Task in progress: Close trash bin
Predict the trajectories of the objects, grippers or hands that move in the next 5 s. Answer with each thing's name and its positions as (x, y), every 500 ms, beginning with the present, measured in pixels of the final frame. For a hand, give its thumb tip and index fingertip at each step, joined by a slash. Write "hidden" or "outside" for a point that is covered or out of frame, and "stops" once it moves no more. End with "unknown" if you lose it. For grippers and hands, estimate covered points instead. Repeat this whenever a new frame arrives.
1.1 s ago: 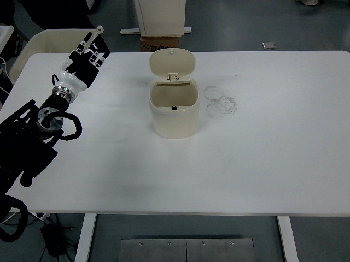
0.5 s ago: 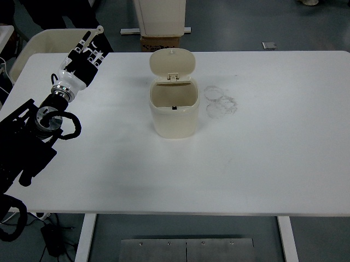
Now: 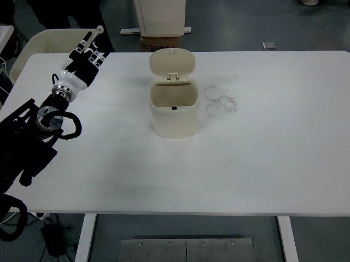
small cream lidded trash bin: (174, 94) (174, 94) (174, 94) (174, 94) (174, 94) (174, 94) (174, 94) (174, 95) (174, 100) (174, 106) (174, 106)
black and white robot hand: (99, 35)/(90, 32) (99, 34)/(91, 30) (100, 23)/(89, 11) (124, 27)/(116, 6) (133, 33)/(128, 1) (148, 47)/(151, 5) (155, 63)/(166, 15) (157, 83)/(174, 37) (162, 99)/(183, 54) (162, 115)/(190, 73) (158, 128)/(190, 88)

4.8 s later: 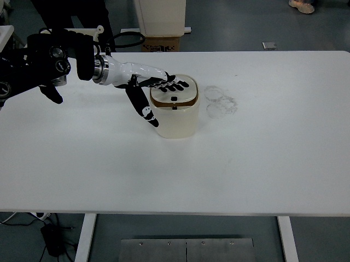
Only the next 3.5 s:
black and white robot hand: (157, 126)/(189, 86) (158, 131)/(191, 92) (158, 136)/(192, 97) (159, 131)/(193, 91) (164, 89)/(185, 43) (147, 26)/(144, 5) (121, 21)/(113, 0) (124, 29)/(111, 17)

